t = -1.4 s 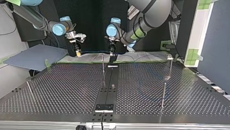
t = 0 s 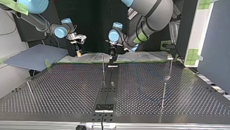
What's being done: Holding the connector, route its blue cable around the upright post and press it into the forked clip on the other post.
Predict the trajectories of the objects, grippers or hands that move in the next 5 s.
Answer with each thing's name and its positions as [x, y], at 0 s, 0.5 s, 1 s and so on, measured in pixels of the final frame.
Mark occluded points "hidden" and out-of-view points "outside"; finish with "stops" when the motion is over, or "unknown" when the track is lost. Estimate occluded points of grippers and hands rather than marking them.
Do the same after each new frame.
blue cable with connector: [135, 65] [135, 66] [134, 66] [132, 66] [132, 66] [132, 67] stops
robot's left gripper: [111, 58] [110, 59] [110, 55] [109, 58] [110, 59] [111, 60] [112, 63] [112, 65] [112, 65] [110, 63] [106, 57]
robot's right gripper: [80, 53] [79, 55] [78, 54] [78, 55] [78, 56] [78, 57] [77, 61] [76, 63] stops

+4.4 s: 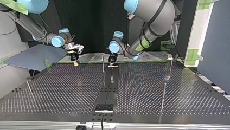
robot's left gripper: [111, 64] [107, 57] [106, 54] [105, 54] [105, 54] [105, 54] [103, 53] [104, 52] [108, 50] [111, 48] [119, 48]

